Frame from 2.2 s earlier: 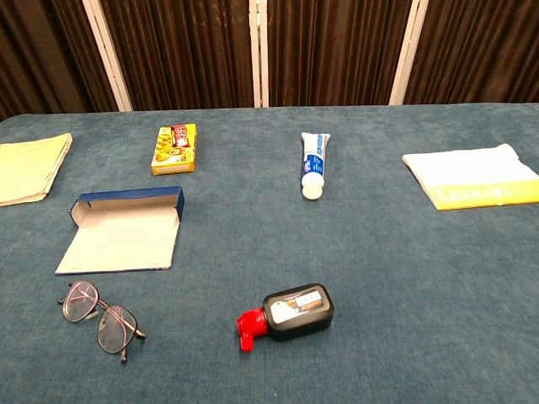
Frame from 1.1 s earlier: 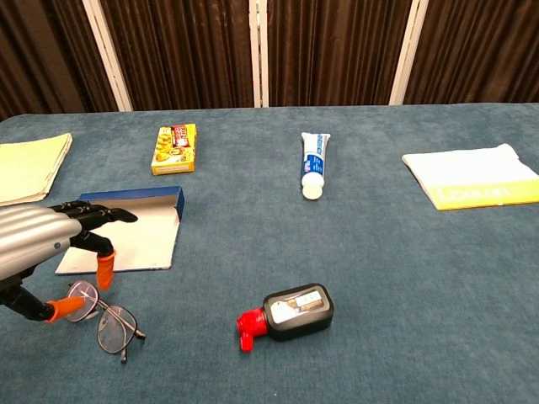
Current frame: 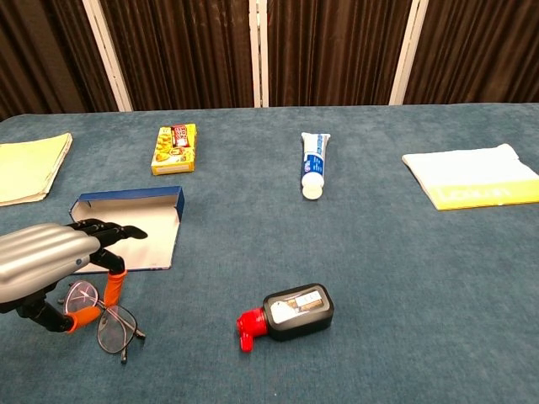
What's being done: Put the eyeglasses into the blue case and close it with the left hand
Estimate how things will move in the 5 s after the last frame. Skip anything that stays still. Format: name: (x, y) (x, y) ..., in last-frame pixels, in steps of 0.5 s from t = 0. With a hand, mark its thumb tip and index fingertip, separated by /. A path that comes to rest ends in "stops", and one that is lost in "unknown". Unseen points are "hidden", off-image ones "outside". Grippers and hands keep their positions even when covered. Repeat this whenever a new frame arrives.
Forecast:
wire-frame eyeglasses: (102, 317) (101, 317) (110, 253) (118, 222) (125, 214) (127, 219) (127, 219) (126, 216) stops
left robot hand: (99, 310)/(109, 306) (99, 309)/(102, 306) (104, 247)/(105, 244) (115, 216)/(114, 215) (122, 207)/(127, 198) (124, 217)/(147, 174) (132, 229)/(166, 156) (133, 221)/(166, 150) (124, 216)/(158, 146) (96, 227)/(135, 157) (100, 224)/(134, 155)

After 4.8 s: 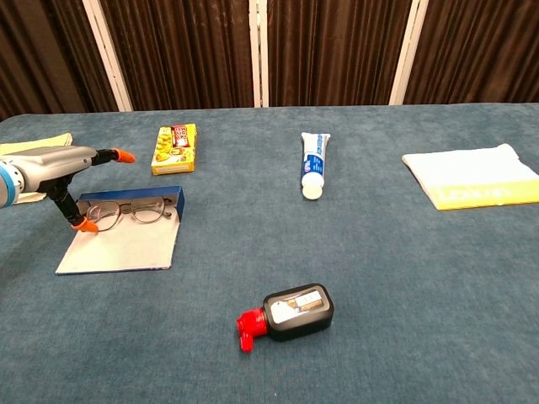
wire-frame eyeglasses: (126, 213) (127, 211) (127, 210) (127, 210) (127, 210) (127, 210) (128, 210) (127, 209) (131, 203) stops
blue glasses case: (124, 230) (124, 230) (124, 230) (124, 230) (124, 230) (124, 230) (124, 229) (124, 228) (128, 211) stops
left robot hand: (98, 230)/(135, 160) (103, 213)/(133, 145) (89, 233)/(135, 152) (102, 260)/(146, 197) (113, 273)/(154, 214) (117, 275)/(156, 218) (119, 275)/(155, 225) (119, 273)/(149, 231) (114, 244)/(144, 229) (117, 219)/(141, 215) (113, 215)/(128, 215)

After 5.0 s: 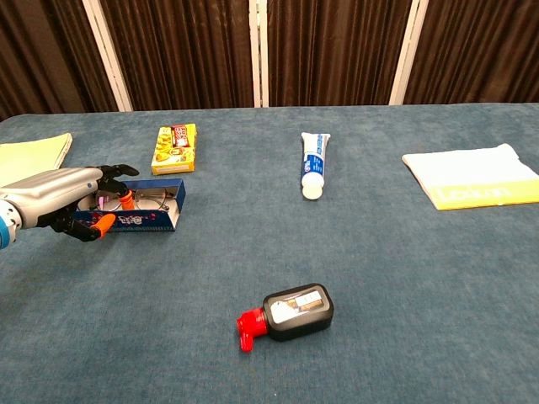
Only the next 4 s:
wire-frame eyeglasses: (131, 200) (113, 236) (88, 244) (88, 260) hidden hidden hidden hidden hidden
blue glasses case: (129, 205) (115, 237) (82, 245) (87, 258) (94, 258) (94, 258) (97, 256) (98, 255) (93, 257)
left robot hand: (115, 215)/(130, 215) (98, 210)/(109, 221) (53, 210)/(64, 230) (82, 226)/(93, 236) (91, 247)/(133, 174) (73, 249)/(127, 172) (76, 268)/(129, 211) (82, 276)/(122, 241) (77, 281)/(115, 242)

